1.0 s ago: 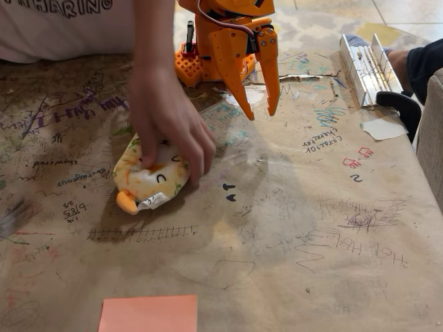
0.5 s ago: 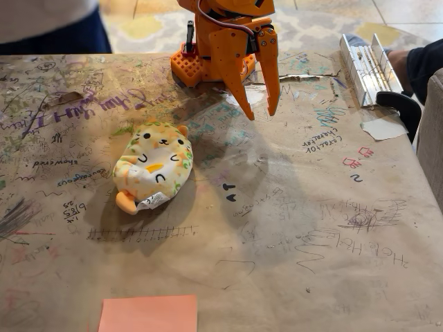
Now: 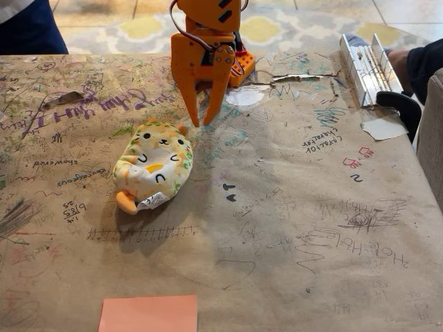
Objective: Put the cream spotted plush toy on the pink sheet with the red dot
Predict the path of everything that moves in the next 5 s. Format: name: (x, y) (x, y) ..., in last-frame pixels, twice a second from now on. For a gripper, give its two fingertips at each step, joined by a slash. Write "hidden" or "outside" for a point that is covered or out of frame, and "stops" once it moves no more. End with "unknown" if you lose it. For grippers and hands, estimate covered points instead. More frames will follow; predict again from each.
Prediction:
cream spotted plush toy: (153, 167) (153, 167) (153, 170) (152, 179) (157, 167) (182, 60) (192, 77) (188, 192) (184, 284) stops
orange robot gripper: (197, 127)/(206, 124) (168, 103)/(193, 104) (137, 124)/(184, 127) (115, 176)/(159, 174) (136, 145)/(164, 155) outside outside outside (154, 179)/(208, 190) (177, 164)/(200, 171) (230, 112)/(236, 111)

